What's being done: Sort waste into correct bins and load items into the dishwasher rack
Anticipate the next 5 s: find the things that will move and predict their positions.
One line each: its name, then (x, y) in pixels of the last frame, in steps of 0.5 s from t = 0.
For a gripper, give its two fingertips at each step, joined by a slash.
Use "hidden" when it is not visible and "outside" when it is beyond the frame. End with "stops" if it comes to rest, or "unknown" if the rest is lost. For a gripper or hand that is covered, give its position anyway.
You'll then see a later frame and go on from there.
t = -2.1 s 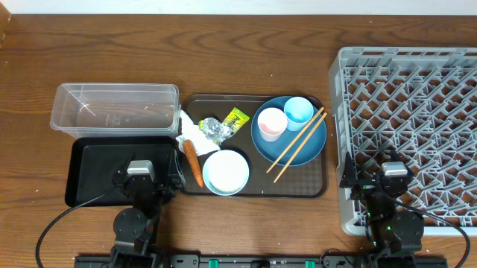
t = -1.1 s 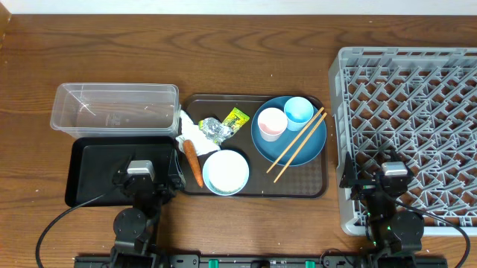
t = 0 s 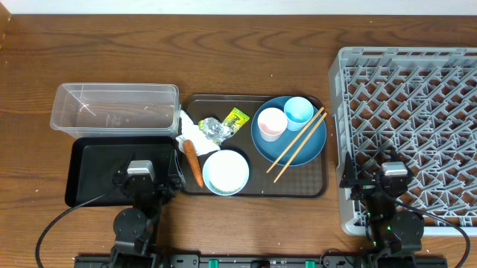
robot's left gripper: (135, 152)/(174, 151) (134, 152)/(174, 151) (134, 152)/(174, 151) (135, 152)/(174, 151) (148, 146)/(188, 153) (102, 139)/(160, 155) (111, 106)/(168, 123) (143, 109)/(189, 112) (162, 108)/(192, 107) (185, 109)/(194, 108) (176, 107)/(203, 106)

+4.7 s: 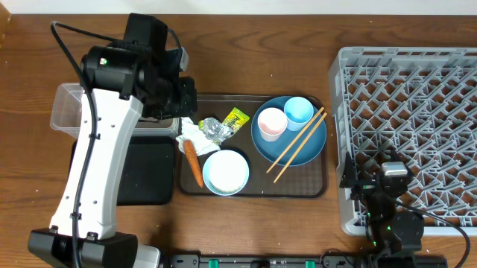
robot's left gripper: (184, 108)/(195, 107) (173, 102)/(208, 99) (183, 115)/(211, 113) (188, 121)/(214, 120) (190, 122)/(215, 121) (190, 126)/(215, 125) (190, 127)/(215, 127) (190, 122)/(214, 122) (192, 118)/(214, 118) (201, 120)/(221, 122) (203, 124)/(215, 124)

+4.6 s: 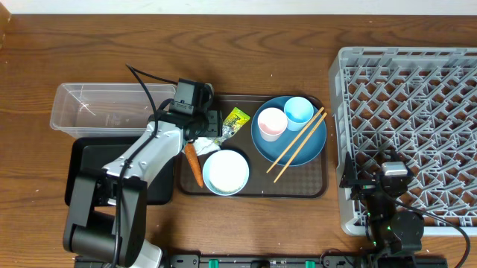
yellow and silver foil wrapper: (224, 126) (225, 126) (225, 125) (224, 125) (225, 123) (226, 112) (222, 79) (168, 65) hidden hidden hidden
robot's left gripper: (202, 121)/(221, 122) (204, 124)/(214, 125) (203, 125)/(210, 125) (202, 124)/(209, 124) (205, 121)/(205, 121) (206, 109)/(207, 109) (195, 78)/(196, 78) (140, 76)/(141, 76) (120, 98)/(121, 98) (100, 107)/(111, 104) (92, 108)/(126, 97)

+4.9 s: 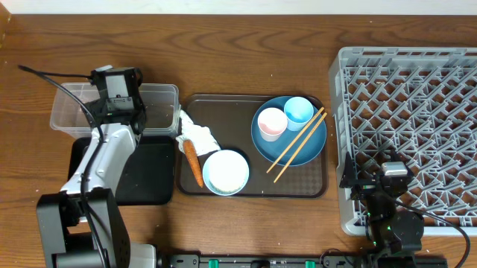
crumpled white napkin: (195, 136) (195, 136) (195, 136) (195, 136) (195, 136) (195, 136) (195, 136) (195, 136) (196, 137) (197, 136) (195, 127)
robot's left gripper: (91, 109)/(124, 99) (108, 95)/(146, 86) (161, 95)/(199, 96) (184, 112)/(205, 115) (194, 119)/(207, 121) (198, 124)/(208, 125) (199, 127)/(209, 129) (194, 127)/(211, 130) (195, 132)/(211, 135) (202, 133)/(203, 134) (200, 111)/(201, 111)

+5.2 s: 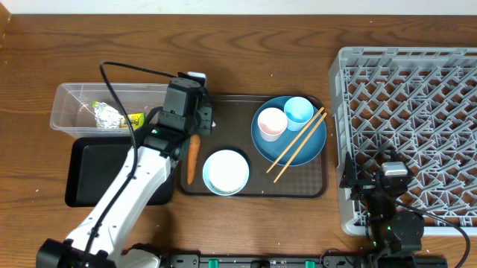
crumpled white napkin: (193, 121) hidden hidden (148, 115) stops
robot's left gripper: (196, 106)/(197, 106) (150, 100)/(151, 99) (136, 107)/(138, 106) (133, 110)/(146, 102) (129, 113)/(146, 103) (147, 121)/(156, 116) (164, 167)/(170, 163) (201, 177)/(211, 176) (229, 182)/(245, 187) (239, 176)/(255, 183) (241, 177)/(257, 183)

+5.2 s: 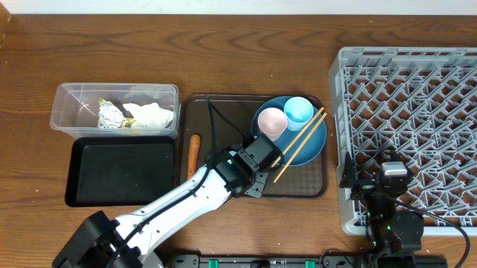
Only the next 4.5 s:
robot's left gripper: (242, 175)/(257, 181) (240, 174)/(255, 181) (238, 172)/(253, 178) (240, 172)/(251, 177) (240, 172)/(250, 177) (238, 170)/(249, 175) (231, 163)/(242, 168) (231, 167)/(245, 173) (230, 171)/(244, 177) (233, 173)/(241, 176)

